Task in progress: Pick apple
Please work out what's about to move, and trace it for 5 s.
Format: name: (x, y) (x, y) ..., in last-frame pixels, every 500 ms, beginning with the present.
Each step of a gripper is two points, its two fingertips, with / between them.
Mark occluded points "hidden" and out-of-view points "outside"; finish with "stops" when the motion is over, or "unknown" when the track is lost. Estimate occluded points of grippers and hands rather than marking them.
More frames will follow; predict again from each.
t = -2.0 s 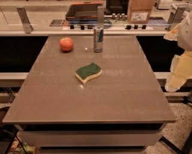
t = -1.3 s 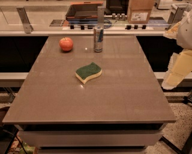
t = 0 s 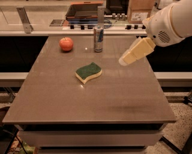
robot gripper with yellow fingers: (121, 63)/(143, 22) (113, 55)/(138, 18) (112, 54)/(137, 17) (102, 53)/(128, 21) (92, 50)/(116, 22) (83, 47)/(105, 24) (75, 46)/(95, 26) (69, 47)/(88, 27) (65, 47)/(83, 29) (67, 46)/(83, 30) (65, 46)/(81, 31)

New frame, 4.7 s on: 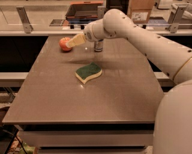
robot gripper with yellow fingers: (67, 45)/(83, 30) (64, 46)/(79, 31) (62, 47)/(76, 32) (60, 48)/(73, 34) (59, 49)/(70, 36) (57, 50)/(67, 37) (56, 51)/(65, 38) (55, 50)/(64, 38) (55, 50)/(63, 38) (55, 49)/(62, 39) (56, 48)/(61, 39)

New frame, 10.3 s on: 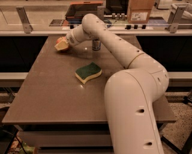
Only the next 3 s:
red apple: (63, 44) (63, 44) (62, 44) (61, 40) (61, 35) (63, 29) (65, 23)
robot gripper with yellow fingers: (56, 48)/(60, 40) (56, 48)/(60, 40) (55, 48)/(59, 40) (53, 45)/(58, 36) (54, 40)/(58, 31) (56, 35)/(60, 26) (58, 29)/(62, 20)

